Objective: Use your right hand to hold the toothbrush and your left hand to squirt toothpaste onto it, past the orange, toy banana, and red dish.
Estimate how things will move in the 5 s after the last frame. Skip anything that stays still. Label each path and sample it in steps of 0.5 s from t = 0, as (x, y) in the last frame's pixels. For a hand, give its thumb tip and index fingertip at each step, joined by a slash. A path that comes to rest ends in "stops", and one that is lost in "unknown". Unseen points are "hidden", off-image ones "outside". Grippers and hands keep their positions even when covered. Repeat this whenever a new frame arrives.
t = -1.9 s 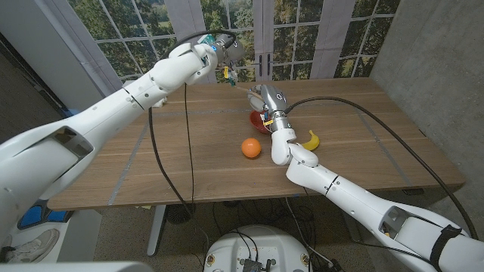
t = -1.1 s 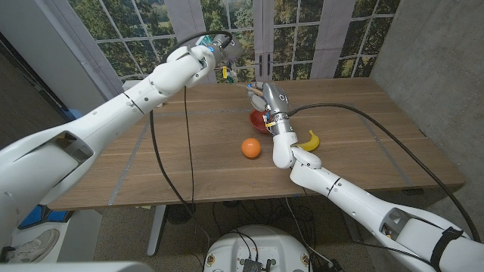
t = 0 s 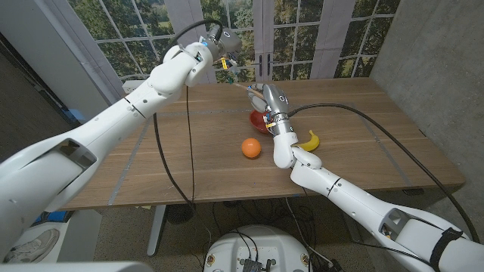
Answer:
toothpaste tube: (216, 55) (215, 57) (214, 58) (213, 60) (210, 65) (209, 70) (216, 73) (215, 77) (213, 81) (211, 85) (209, 88)
wooden toothbrush: (250, 91) (251, 91) (251, 92) (251, 92) (252, 93) (253, 94) (254, 94) (256, 93) (257, 93) (259, 92) (262, 92)
left robot hand: (221, 60)/(230, 60) (220, 60)/(229, 59) (219, 61)/(227, 58) (219, 61)/(226, 57) (217, 62)/(224, 57) (214, 62)/(221, 56) (213, 61)/(219, 57) (210, 66)/(215, 62) (207, 70)/(212, 66) (204, 75)/(209, 70) (202, 79)/(206, 75)
right robot hand: (253, 93)/(250, 88) (254, 93)/(251, 88) (254, 94)/(251, 88) (254, 94)/(252, 88) (255, 95)/(253, 90) (256, 96)/(254, 91) (257, 96)/(256, 91) (258, 95)/(258, 90) (260, 95)/(259, 90) (262, 94)/(262, 89) (265, 94)/(265, 89)

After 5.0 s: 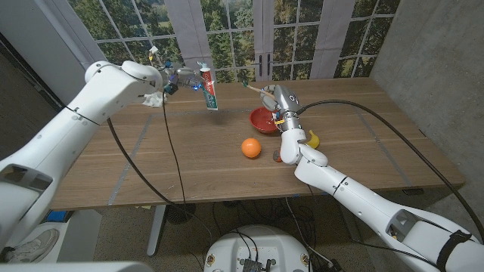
toothpaste tube: (209, 88) (205, 92) (201, 97) (198, 102) (194, 112) (186, 121) stops
wooden toothbrush: (262, 92) (264, 92) (265, 92) (265, 92) (265, 92) (265, 92) (264, 93) (263, 95) (263, 99) (264, 102) (265, 105)
left robot hand: (202, 79)/(206, 75) (197, 82)/(202, 79) (194, 88)/(199, 84) (191, 92)/(196, 88) (182, 93)/(191, 99) (179, 102)/(192, 98) (176, 100)/(192, 93) (179, 91)/(194, 86) (181, 84)/(194, 80) (181, 81)/(194, 76) (181, 78)/(194, 74)
right robot hand: (265, 94)/(265, 89) (266, 94)/(266, 89) (267, 94)/(267, 89) (267, 94)/(267, 89) (267, 94)/(267, 89) (267, 94)/(267, 89) (266, 95)/(266, 90) (265, 97)/(265, 93) (263, 100)/(265, 96) (263, 104)/(266, 100) (263, 107)/(266, 103)

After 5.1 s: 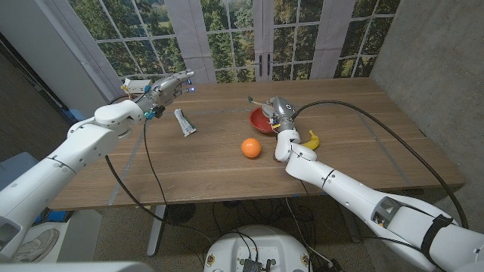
wooden toothbrush: (265, 106) (266, 107) (267, 109) (267, 110) (261, 113) stops
left robot hand: (181, 78)/(194, 73) (182, 76)/(194, 70) (184, 73)/(196, 67) (185, 71)/(197, 65) (186, 70)/(198, 64) (186, 70)/(199, 64) (185, 69)/(198, 64) (183, 69)/(195, 63) (178, 71)/(190, 65) (176, 77)/(188, 70) (175, 81)/(188, 74)
right robot hand: (263, 107)/(266, 103) (264, 109)/(267, 104) (265, 112)/(268, 107) (265, 113)/(268, 107) (261, 113)/(270, 105) (262, 109)/(270, 102) (266, 103)/(268, 98) (271, 103)/(267, 94) (275, 104)/(270, 90) (276, 102)/(275, 87) (278, 99)/(278, 85)

